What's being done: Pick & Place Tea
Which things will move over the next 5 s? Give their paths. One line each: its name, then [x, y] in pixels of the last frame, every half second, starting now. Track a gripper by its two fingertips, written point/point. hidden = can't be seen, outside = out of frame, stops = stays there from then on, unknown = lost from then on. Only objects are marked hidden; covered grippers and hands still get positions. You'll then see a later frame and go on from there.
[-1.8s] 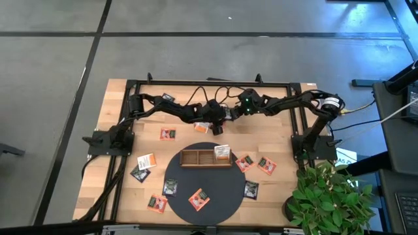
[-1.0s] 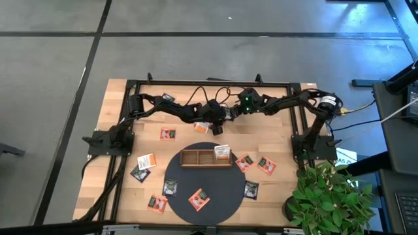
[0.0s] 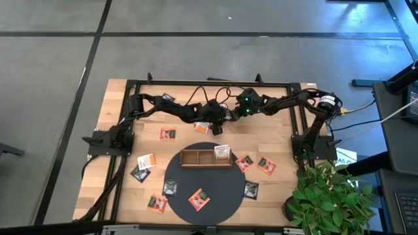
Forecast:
dark tea bag: [226, 114] [226, 113] [220, 112] [214, 122] [209, 139] [206, 152] stops
robot's left gripper: [224, 117]/[225, 122] [224, 110]/[225, 115] [210, 100]/[211, 105] [193, 96]/[195, 101] [193, 96]/[195, 101] [193, 96]/[195, 101] [196, 102]/[198, 108] [208, 116]/[209, 121] [210, 119]/[210, 124] stops
robot's right gripper: [231, 114]/[232, 114] [232, 108]/[232, 108] [228, 106]/[228, 106] [213, 129]/[213, 129] [210, 147]/[210, 147] [210, 149]/[210, 148] [212, 138]/[213, 134] [222, 119]/[224, 116] [218, 123]/[223, 117] [217, 122]/[222, 119] [219, 123]/[221, 121]

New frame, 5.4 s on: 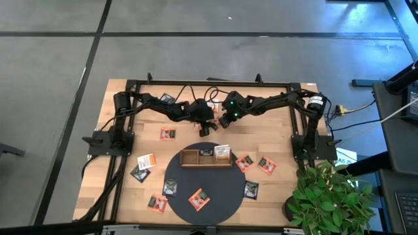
red tea bag: [214, 124] [217, 118] [206, 116] [201, 122] [214, 115] [214, 108] [196, 105] [192, 105] [191, 104] [191, 109] [191, 125]
robot's left gripper: [212, 120]/[213, 125] [206, 113]/[207, 118] [193, 99]/[195, 104] [191, 98]/[193, 103] [200, 105]/[201, 111] [198, 111]/[198, 117] [193, 105]/[194, 112] [190, 106]/[192, 113] [191, 107]/[191, 109] [192, 106]/[192, 106] [196, 119]/[196, 119]
robot's right gripper: [220, 122]/[220, 122] [221, 114]/[222, 114] [210, 112]/[210, 112] [202, 124]/[202, 123] [224, 108]/[225, 107] [218, 106]/[218, 105] [200, 104]/[200, 103] [198, 102]/[199, 101] [198, 103]/[198, 103] [194, 104]/[199, 98] [210, 112]/[216, 106]

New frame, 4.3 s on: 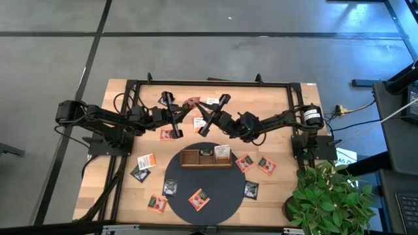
red tea bag: [191, 102] [191, 118] [191, 134] [191, 147] [191, 151] stops
robot's left gripper: [192, 108]/[192, 108] [196, 110]/[196, 110] [192, 136]/[192, 136] [187, 149]/[187, 149] [187, 148]/[187, 148] [187, 147]/[187, 148] [191, 135]/[191, 137] [199, 108]/[200, 111] [210, 107]/[210, 110] [212, 105]/[213, 108] [210, 114]/[211, 117]
robot's right gripper: [195, 103]/[197, 101] [202, 107]/[210, 100] [214, 111]/[219, 106] [219, 108]/[224, 104] [219, 108]/[223, 104] [219, 109]/[224, 104] [222, 103]/[227, 100] [207, 112]/[211, 106] [210, 119]/[212, 114] [220, 116]/[222, 111] [221, 117]/[224, 113]

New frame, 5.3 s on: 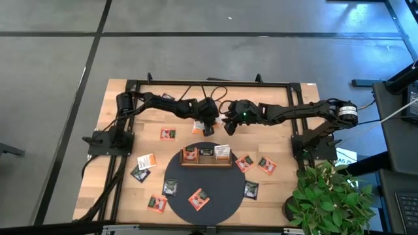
white and orange tea bag: [218, 120] [220, 121] [224, 123] [225, 126] [224, 125] [224, 126] [225, 122] [224, 120] [222, 134] [221, 148] [220, 154]
robot's left gripper: [215, 122]/[216, 125] [218, 122]/[218, 125] [222, 125]/[222, 128] [223, 127]/[223, 130] [224, 125]/[224, 128] [224, 125]/[224, 128] [224, 117]/[224, 120] [206, 108]/[207, 111] [200, 109]/[201, 112] stops
robot's right gripper: [222, 120]/[226, 116] [232, 117]/[236, 115] [233, 121]/[237, 120] [231, 123]/[235, 122] [231, 126]/[234, 125] [232, 123]/[232, 123] [231, 117]/[231, 117] [228, 117]/[228, 117] [226, 145]/[226, 145] [227, 152]/[227, 152] [226, 152]/[226, 152]

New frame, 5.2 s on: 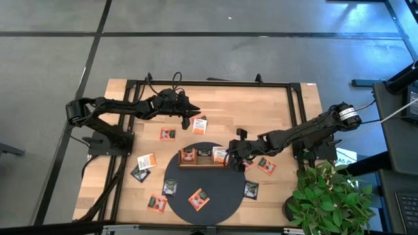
white and orange tea bag: [199, 127] [199, 127] [199, 127] [199, 127] [199, 127] [200, 124] [204, 121] [209, 118] stops
robot's left gripper: [200, 109]/[201, 112] [201, 109]/[201, 112] [200, 110]/[201, 113] [196, 127]/[196, 130] [197, 134]/[197, 137] [199, 134]/[199, 137] [203, 125]/[203, 128] [209, 124]/[210, 127] stops
robot's right gripper: [226, 152]/[226, 152] [224, 155]/[224, 155] [226, 154]/[226, 147] [223, 132]/[225, 126] [221, 126]/[221, 121] [218, 126]/[220, 122] [217, 124]/[220, 121] [216, 118]/[220, 116] [216, 114]/[220, 111] stops

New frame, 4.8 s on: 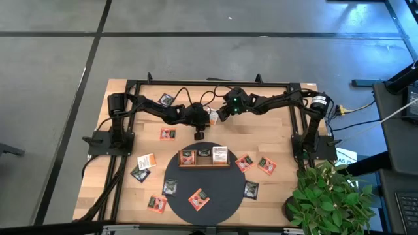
white and orange tea bag: [211, 117] [211, 117] [210, 117] [213, 124] [216, 134] [220, 149] [222, 155] stops
robot's left gripper: [209, 125]/[209, 128] [209, 125]/[209, 128] [209, 125]/[209, 128] [203, 122]/[203, 125] [194, 111]/[194, 114] stops
robot's right gripper: [217, 111]/[220, 109] [214, 115]/[217, 113] [214, 115]/[215, 114] [213, 110]/[213, 110] [217, 130]/[217, 129] [225, 152]/[225, 152] [228, 156]/[228, 156] [224, 158]/[224, 158] [224, 161]/[224, 160] [224, 161]/[224, 161] [225, 154]/[227, 148]

